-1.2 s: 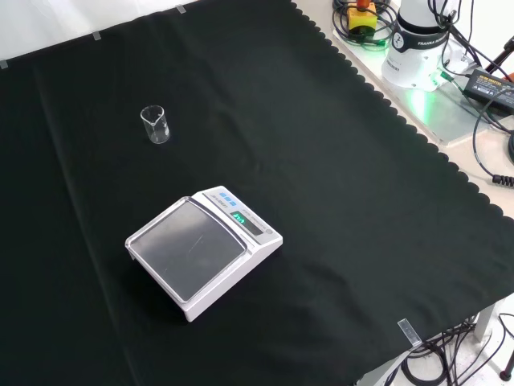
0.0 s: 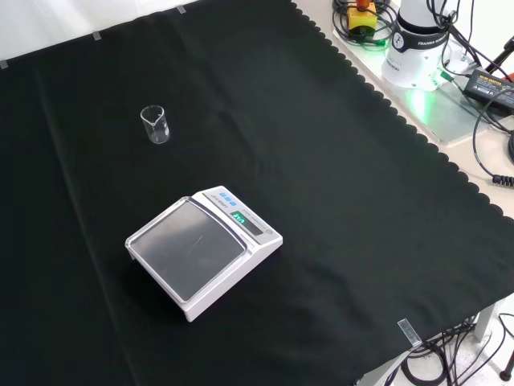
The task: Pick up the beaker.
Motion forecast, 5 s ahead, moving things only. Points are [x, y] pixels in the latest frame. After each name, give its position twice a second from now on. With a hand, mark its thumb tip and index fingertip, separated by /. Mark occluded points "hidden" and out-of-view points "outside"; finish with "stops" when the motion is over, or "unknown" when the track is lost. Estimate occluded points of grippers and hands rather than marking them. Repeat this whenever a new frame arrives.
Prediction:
small glass beaker: [156, 125] [156, 125] [156, 125] [156, 125] [156, 125] [156, 125] [156, 125] [159, 125] [162, 126] [163, 119] [160, 101]
white five-fingered robot hand: outside outside [159, 76]/[104, 51] [153, 87]/[101, 64] [147, 98]/[98, 76] [155, 111]/[110, 91] [163, 124]/[122, 106] [168, 130]/[131, 111] [171, 134]/[140, 114] [173, 130]/[144, 108] [171, 112]/[142, 92]

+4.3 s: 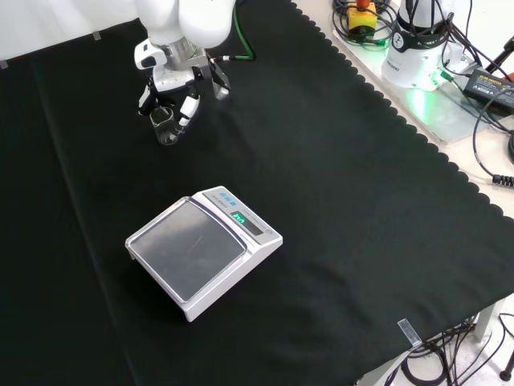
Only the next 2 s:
small glass beaker: [165, 126] [161, 108] [158, 90] [161, 45] [190, 21]
white five-fingered robot hand: [173, 137]/[145, 115] [172, 119]/[143, 99] [170, 102]/[140, 82] [176, 55]/[143, 38] [208, 31]/[173, 14]

